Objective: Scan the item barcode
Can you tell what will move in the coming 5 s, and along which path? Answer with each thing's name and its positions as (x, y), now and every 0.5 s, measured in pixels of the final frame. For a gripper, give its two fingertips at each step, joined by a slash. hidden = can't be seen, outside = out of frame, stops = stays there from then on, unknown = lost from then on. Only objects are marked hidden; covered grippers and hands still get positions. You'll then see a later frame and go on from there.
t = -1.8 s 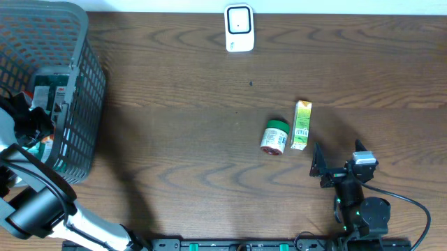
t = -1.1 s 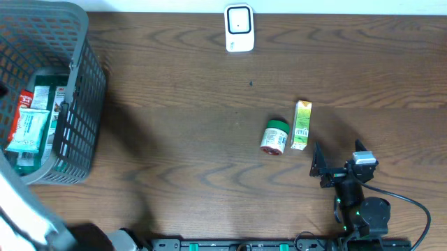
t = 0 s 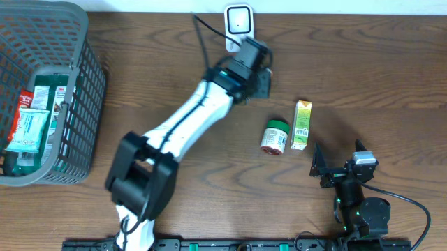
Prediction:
small orange box: (263, 75) hidden hidden hidden hidden (277, 100) stops
robot's left gripper: (258, 84)/(263, 85) (262, 76)/(268, 77) (278, 96)/(284, 98) (272, 98)/(281, 99) (266, 96)/(291, 101) (225, 53)/(260, 59) (28, 73)/(70, 52) (10, 119)/(43, 96) (21, 135)/(49, 123) (22, 145)/(47, 134) (24, 141)/(44, 132)

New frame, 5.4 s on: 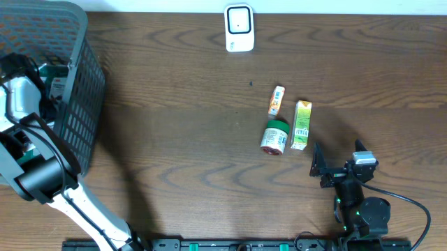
light teal wipes packet: hidden hidden hidden hidden hidden (153, 78) (183, 108) (212, 137) (231, 153) (235, 147) (238, 141)
robot's left gripper: (20, 132)/(43, 123) (27, 124)/(48, 117) (31, 124)/(47, 120) (29, 113)/(30, 113) (2, 51)/(3, 50) (185, 82)/(186, 82) (200, 115)/(202, 114) (206, 174)/(208, 175) (210, 183)/(212, 184) (216, 169)/(219, 170) (220, 147)/(223, 147)

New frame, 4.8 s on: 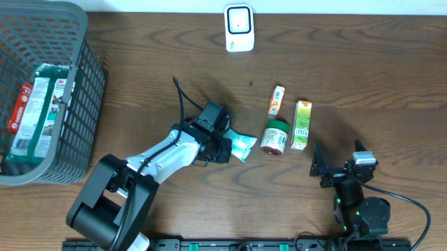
light teal wipes packet: (237, 144) (240, 137) (242, 131) stops
large green 3M package: (41, 116) (41, 116) (41, 116) (41, 116) (41, 116) (41, 116) (41, 116) (41, 116) (41, 116) (40, 117) (33, 92)
robot's left gripper: (222, 155)/(225, 155) (222, 139)/(225, 140) (226, 137)/(229, 137) (219, 132)/(223, 133) (165, 120)/(169, 120) (50, 67)/(60, 62) (29, 103)/(54, 89) (50, 122)/(75, 113) (42, 117)/(67, 110) (44, 116)/(56, 113) (42, 108)/(43, 108)

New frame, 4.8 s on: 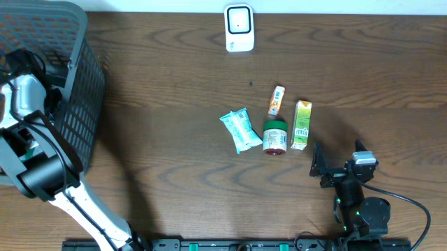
large green 3M package: (39, 117) (23, 55) (50, 37) (140, 87) (195, 118) (197, 121) (199, 124) (200, 124) (205, 122) (210, 119) (210, 119)
robot's left gripper: (47, 118)/(49, 117) (18, 83)/(20, 82) outside/(3, 52) (145, 85)/(148, 84) (195, 118)/(197, 118) (200, 113)/(222, 111) (162, 110)/(168, 109) (162, 127)/(165, 126) (184, 133)/(187, 132) (171, 119)/(181, 117) (53, 52)/(73, 43)

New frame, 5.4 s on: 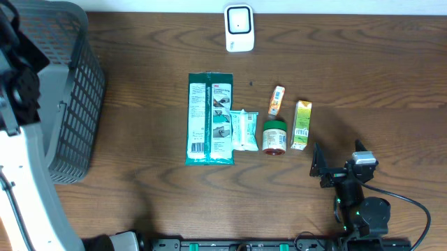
red Nescafe sachet: hidden (24, 119) (24, 119) (24, 119) hidden hidden hidden hidden (29, 116) (41, 112) (49, 119)
robot's left gripper: outside/(17, 49) outside/(21, 66) outside/(15, 83) (4, 117)/(25, 107) (19, 118)/(27, 114) (20, 119)/(35, 114) (17, 120)/(36, 113) (19, 122)/(38, 115) (27, 119)/(42, 111) (46, 111)/(60, 104) (57, 114)/(77, 101)

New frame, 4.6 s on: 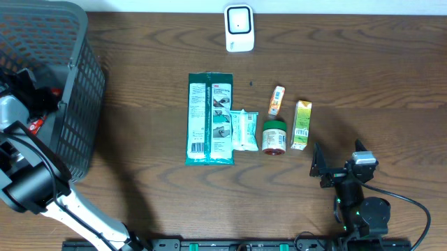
red Nescafe sachet: (44, 112) (50, 121) (52, 123) hidden hidden hidden hidden (57, 127) (64, 122) stops
robot's left gripper: (48, 109)/(62, 102) (56, 120)/(77, 107) (49, 136)/(68, 121) (42, 132)/(63, 111) (49, 150)/(67, 136) (48, 148)/(66, 136) (54, 141)/(69, 130) (60, 132)/(61, 132) (24, 96)/(25, 95) outside/(19, 82) (54, 131)/(72, 115)

